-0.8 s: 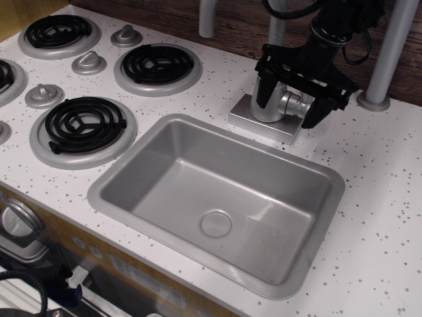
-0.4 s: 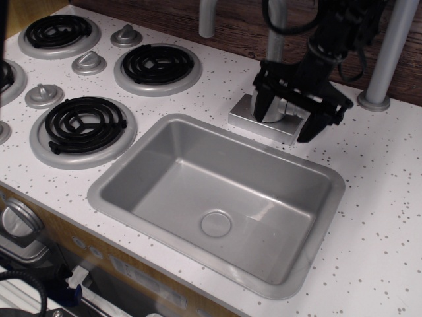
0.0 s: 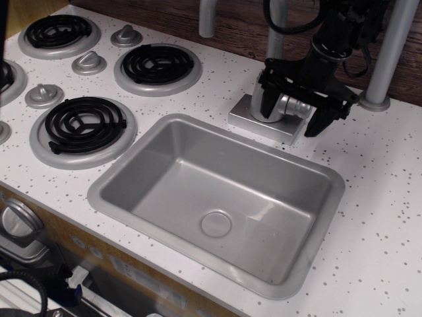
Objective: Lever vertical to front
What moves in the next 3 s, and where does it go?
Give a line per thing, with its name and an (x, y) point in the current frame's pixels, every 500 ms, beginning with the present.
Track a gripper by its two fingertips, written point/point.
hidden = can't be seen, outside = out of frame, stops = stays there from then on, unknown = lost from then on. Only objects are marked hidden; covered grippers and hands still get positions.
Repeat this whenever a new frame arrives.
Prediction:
silver faucet lever: (309, 91) (309, 91) (309, 91) (309, 92) (305, 98) (301, 110) (297, 123)
black robot gripper: (265, 118)/(309, 136) (282, 85)/(325, 104) (294, 65)/(337, 84) (301, 71)/(325, 82) (295, 87)/(316, 95) (286, 111)/(308, 119) (284, 134)/(299, 140)

